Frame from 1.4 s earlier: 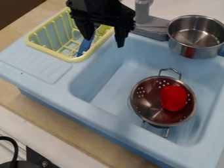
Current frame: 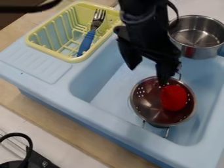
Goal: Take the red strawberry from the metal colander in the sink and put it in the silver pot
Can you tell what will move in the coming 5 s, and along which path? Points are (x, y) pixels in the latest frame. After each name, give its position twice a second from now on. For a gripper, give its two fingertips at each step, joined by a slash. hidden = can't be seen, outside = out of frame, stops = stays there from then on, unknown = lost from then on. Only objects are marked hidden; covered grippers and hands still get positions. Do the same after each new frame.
red strawberry: (174, 98) (174, 98) (174, 98) (174, 98) (174, 98) (172, 97) (171, 98) (175, 78) (179, 59) (182, 39) (185, 28)
black robot gripper: (132, 69)/(163, 85) (144, 78)/(174, 96) (152, 84)/(182, 103) (153, 91)/(182, 109) (154, 98)/(181, 115) (152, 98)/(180, 116) (155, 100)/(177, 114) (159, 81)/(183, 95) (162, 62)/(189, 77) (166, 44)/(195, 58) (168, 34)/(197, 45)

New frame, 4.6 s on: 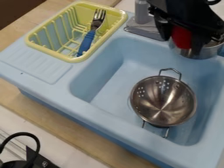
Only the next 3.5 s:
red strawberry: (183, 35) (185, 26) (188, 16) (188, 26) (185, 34) (188, 31) (191, 31) (191, 31)
black robot gripper: (166, 40)/(196, 55) (169, 32)/(198, 43) (172, 24)/(200, 31) (174, 25)/(205, 35) (174, 27)/(207, 36) (171, 20)/(205, 29) (156, 22)/(193, 30) (111, 35)/(150, 42)

